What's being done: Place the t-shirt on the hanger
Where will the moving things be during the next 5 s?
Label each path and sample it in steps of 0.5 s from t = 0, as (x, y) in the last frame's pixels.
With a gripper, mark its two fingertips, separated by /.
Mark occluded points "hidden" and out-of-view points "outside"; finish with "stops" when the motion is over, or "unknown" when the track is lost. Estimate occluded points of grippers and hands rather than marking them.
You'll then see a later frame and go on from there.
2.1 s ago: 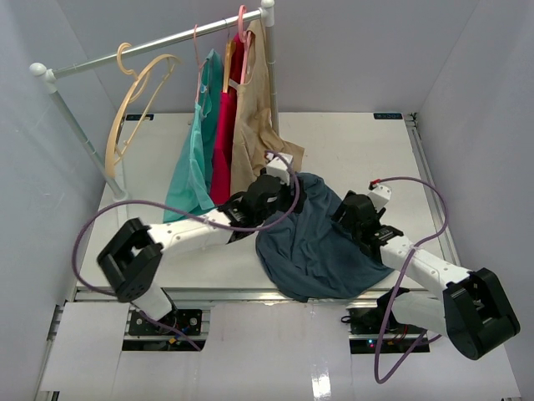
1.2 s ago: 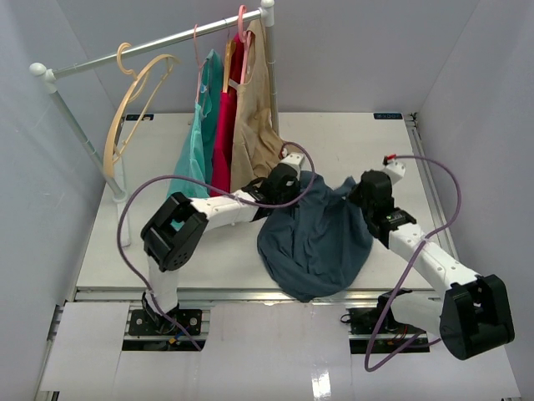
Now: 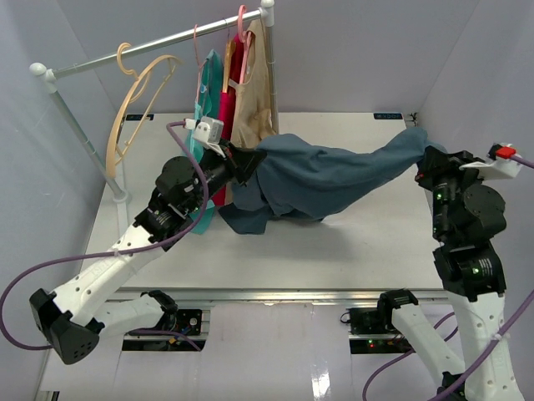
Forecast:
dark blue t-shirt: (314, 179) (313, 181) (313, 182) (313, 184) (312, 186) (312, 188) (312, 189) (312, 191) (311, 193) stops
robot's left gripper: (265, 152)/(265, 152) (287, 132)/(287, 132) (318, 165)/(318, 165) (300, 153)/(319, 161) (285, 254)/(298, 268) (283, 253)/(297, 266) (287, 258)/(299, 271) (296, 265)/(296, 265) (285, 254)/(285, 254) (278, 249)/(278, 249) (270, 249)/(270, 249)
robot's right gripper: (430, 147)/(431, 147) (417, 152)/(418, 152) (395, 194)/(396, 194) (385, 162)/(404, 173) (348, 220)/(362, 225) (347, 237)/(361, 244) (349, 235)/(362, 244) (354, 239)/(366, 247) (364, 238)/(364, 239) (380, 222)/(381, 222) (335, 243)/(351, 246)

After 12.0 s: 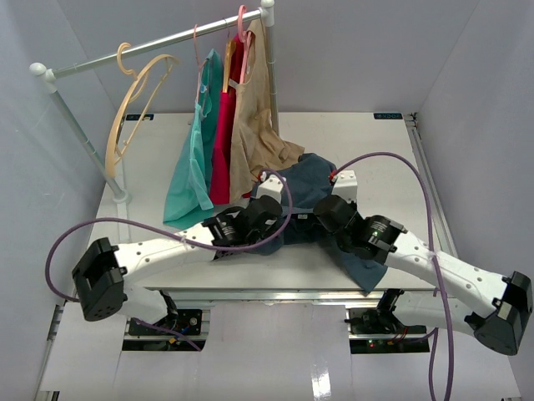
robot's left gripper: (275, 219)/(275, 219) (257, 215)/(257, 215) (255, 173)/(276, 181) (149, 118)/(182, 117) (124, 85)/(157, 83) (105, 104)/(136, 102) (109, 106)/(139, 105) (125, 103)/(148, 103) (138, 106)/(154, 106) (137, 100)/(148, 100) (137, 100)/(140, 99)
robot's right gripper: (335, 215)/(335, 215) (321, 220)/(321, 220) (309, 223)/(310, 223) (306, 225)/(306, 225) stops

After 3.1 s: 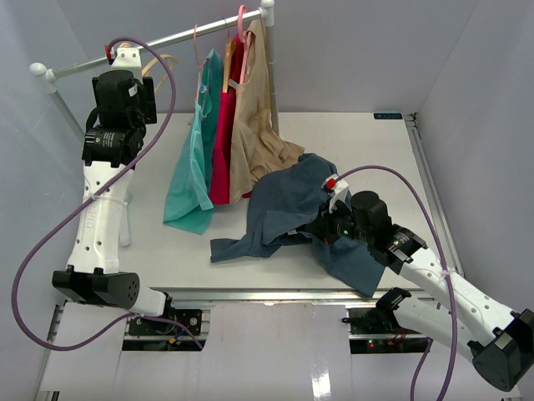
beige plastic hanger: (138, 109) (145, 105) (143, 103) (142, 102) (137, 102) (133, 100) (133, 130) (141, 163) (170, 172) (217, 170) (247, 211)
robot's left gripper: (111, 106)/(140, 105) (127, 103)/(149, 103) (138, 105)/(153, 105) (135, 100)/(146, 100) (137, 99)/(141, 99) (130, 94)/(134, 94) (131, 128)/(135, 128) (138, 161)/(142, 161) (143, 171)/(147, 171) (206, 174)/(208, 176) (239, 211)/(240, 212)
robot's right gripper: (306, 227)/(307, 226) (306, 227)/(307, 226) (306, 227)/(307, 226) (306, 227)/(307, 226) (306, 227)/(307, 226) (306, 227)/(307, 226) (306, 227)/(307, 226) (307, 226)/(307, 226) (316, 218)/(317, 218) (339, 190)/(339, 190) (346, 177)/(346, 177)

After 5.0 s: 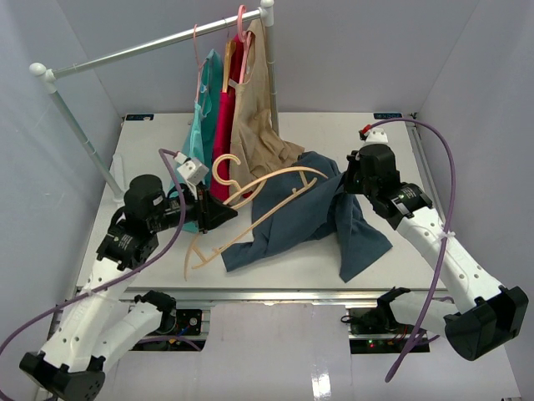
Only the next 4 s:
beige plastic hanger: (246, 211) (258, 217) (273, 221) (268, 215) (265, 213) (267, 209) (271, 211) (276, 215) (276, 216)
robot's left gripper: (236, 210)/(237, 211) (252, 217)/(254, 218) (271, 224)/(273, 225) (263, 216)/(265, 217) (259, 215)/(261, 216) (260, 211)/(262, 213) (265, 218)/(267, 219) (270, 218)/(272, 220) (273, 217)/(275, 219)
robot's right gripper: (346, 176)/(346, 176) (348, 177)/(348, 177) (348, 172)/(349, 172) (350, 171)/(351, 171) (347, 172)/(348, 172) (346, 179)/(346, 179) (343, 175)/(344, 175) (327, 175)/(328, 174) (315, 179)/(315, 178)

